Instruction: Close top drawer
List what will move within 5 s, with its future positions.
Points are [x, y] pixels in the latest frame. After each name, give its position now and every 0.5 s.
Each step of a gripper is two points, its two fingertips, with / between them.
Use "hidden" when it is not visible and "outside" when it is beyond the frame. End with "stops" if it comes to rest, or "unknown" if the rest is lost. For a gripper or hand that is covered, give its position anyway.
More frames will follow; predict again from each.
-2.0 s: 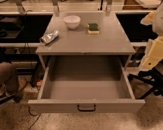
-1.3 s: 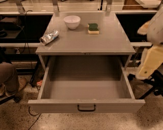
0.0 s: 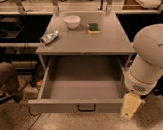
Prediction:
grey top drawer with black handle: [86, 83] [86, 83] [86, 83] [86, 83] [86, 82] [86, 80] [86, 79] [86, 78] [86, 76] stops
white robot gripper with yellow fingers: [125, 120]/[126, 96] [124, 122]/[125, 106] [127, 123]/[126, 112] [128, 120]/[124, 113] [125, 115]/[121, 110] [123, 113]/[120, 108] [123, 112]/[119, 107] [116, 107]/[112, 103] [113, 104]/[109, 100] [111, 102]/[107, 98] [110, 100]/[106, 96]

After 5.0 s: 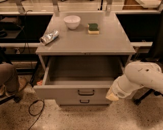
grey top drawer with black handle: [86, 74] [86, 72] [85, 69] [85, 67] [85, 66] [85, 65] [85, 64] [85, 63] [85, 63] stops
white robot gripper with yellow fingers: [110, 100]/[106, 96] [108, 92]/[106, 89] [104, 87]/[103, 84] [99, 82]/[99, 79] [100, 81]/[100, 78] [104, 81]/[104, 78] [108, 81]/[107, 78] [110, 79]/[110, 76] [110, 78]/[110, 75] [110, 77]/[110, 74] [111, 76]/[111, 73]

